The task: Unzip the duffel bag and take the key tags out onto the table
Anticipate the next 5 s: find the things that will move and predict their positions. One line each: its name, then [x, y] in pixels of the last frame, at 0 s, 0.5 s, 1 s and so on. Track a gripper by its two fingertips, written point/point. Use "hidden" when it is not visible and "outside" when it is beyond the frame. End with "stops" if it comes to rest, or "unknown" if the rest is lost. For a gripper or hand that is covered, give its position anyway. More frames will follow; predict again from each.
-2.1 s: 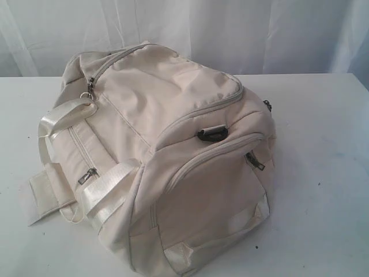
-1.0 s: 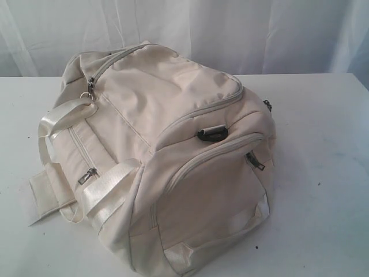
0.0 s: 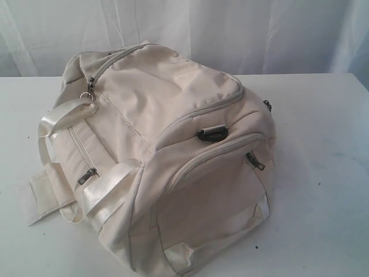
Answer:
cream duffel bag: [161, 156] [161, 156] [161, 156] [162, 156] [164, 156] [172, 160] [192, 169] [203, 171] stops
robot's left gripper: outside outside outside outside outside outside outside [49, 160]/[51, 160] [52, 136]/[55, 136] [69, 152]/[89, 152] [80, 152]/[84, 151]
robot's right gripper: outside [223, 101]/[223, 101] [156, 156]/[159, 154] [114, 177]/[173, 159] [146, 197]/[175, 184] [223, 180]/[230, 176] [317, 189]/[322, 183] [304, 197]/[352, 156] [271, 157]/[326, 121] [256, 158]/[310, 125] [189, 134]/[236, 108]

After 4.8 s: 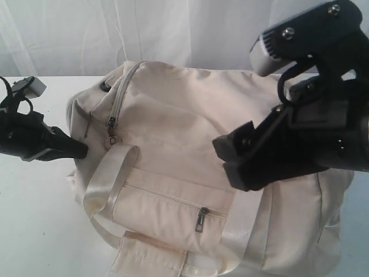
robot's left gripper: [82, 153]/[86, 153] [67, 151]/[72, 151] [61, 149]/[65, 150] [60, 150]/[65, 150] [60, 152]/[65, 152] [60, 157]/[65, 157] [60, 168]/[65, 167] [59, 191]/[64, 189] [58, 188]/[63, 187] [57, 188]/[62, 187] [50, 137]/[72, 135]
robot's right gripper: [221, 148]/[275, 118] [123, 130]/[164, 104] [80, 140]/[114, 112] [85, 147]/[112, 125] [98, 133]/[115, 121] [102, 119]/[119, 108] [109, 91]/[129, 80] [104, 75]/[121, 66] [136, 60]/[152, 58] [148, 64]/[163, 63] [138, 70]/[153, 67]

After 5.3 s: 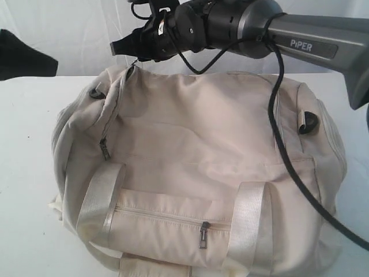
cream duffel bag: [199, 173] [199, 172] [199, 172] [198, 173] [197, 173] [196, 174] [196, 175] [194, 177] stops
robot's left gripper: [34, 65]/[59, 66] [107, 89]/[131, 105] [110, 114]/[119, 120] [111, 113]/[114, 116] [98, 120]/[102, 123] [96, 116]/[112, 127] [110, 91]/[133, 107] [124, 117]/[128, 120] [108, 130]/[112, 132] stops
robot's right gripper: [134, 51]/[150, 49] [131, 54]/[147, 50] [131, 58]/[146, 52] [146, 53]/[160, 48] [155, 48]/[159, 47] [162, 48]/[162, 48] [165, 55]/[169, 51] [138, 94]/[145, 78] [131, 105]/[141, 83] [124, 93]/[124, 92] [126, 82]/[127, 82]

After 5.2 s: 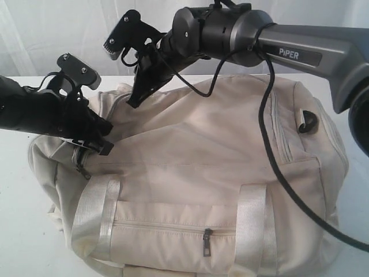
robot's left gripper: [107, 127]/[111, 129] [107, 126]/[111, 128] [108, 126]/[112, 128] [108, 124]/[112, 127] [105, 101]/[128, 114] [109, 86]/[132, 96] [127, 103]/[130, 104] [108, 110]/[111, 111] stops
robot's right gripper: [138, 81]/[139, 80] [165, 84]/[165, 84] [195, 77]/[196, 77] [194, 75]/[195, 75] [168, 68]/[169, 68] [170, 74]/[171, 74] [201, 77]/[202, 77] [227, 69]/[228, 69] [267, 62]/[268, 62] [279, 65]/[279, 64] [290, 96]/[291, 96]

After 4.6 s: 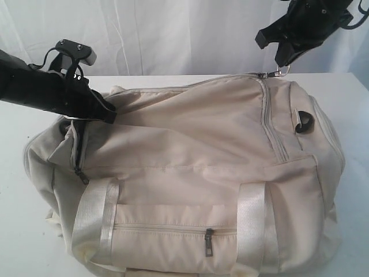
robot's left gripper: [109, 111]/[112, 112] [110, 112]/[113, 113] [113, 99]/[122, 103] [152, 68]/[167, 82] [177, 58]/[196, 75] [210, 65]/[228, 82] [229, 66]/[243, 87] [234, 74]/[238, 78] [238, 71]/[241, 75] [241, 69]/[244, 73] [239, 66]/[243, 70]
robot's right gripper: [279, 64]/[280, 64] [293, 97]/[294, 97] [283, 80]/[283, 80] [266, 62]/[267, 62] [265, 74]/[266, 74] [274, 96]/[275, 96] [276, 91]/[277, 91] [275, 98]/[276, 98] [276, 91]/[277, 90] [275, 94]/[276, 94] [276, 106]/[276, 106]

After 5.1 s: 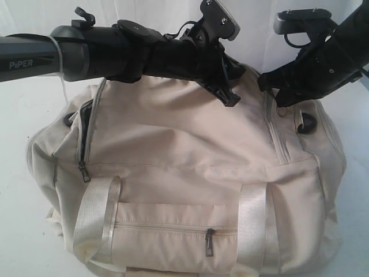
robot's left gripper: [239, 66]/[242, 70] [238, 66]/[242, 69] [236, 64]/[240, 68] [241, 72]/[244, 75] [244, 78]/[247, 82] [239, 61]/[243, 63] [231, 60]/[235, 62] [234, 69]/[238, 72] [235, 66]/[238, 69] [232, 67]/[236, 70] [235, 68]/[239, 71]
robot's right gripper: [277, 104]/[278, 104] [286, 101]/[287, 101] [286, 95]/[287, 95] [284, 70]/[285, 70] [281, 75]/[281, 75] [276, 128]/[277, 128] [286, 117]/[287, 117] [273, 97]/[301, 84] [265, 115]/[284, 102] [284, 85]/[287, 83] [289, 105]/[292, 105]

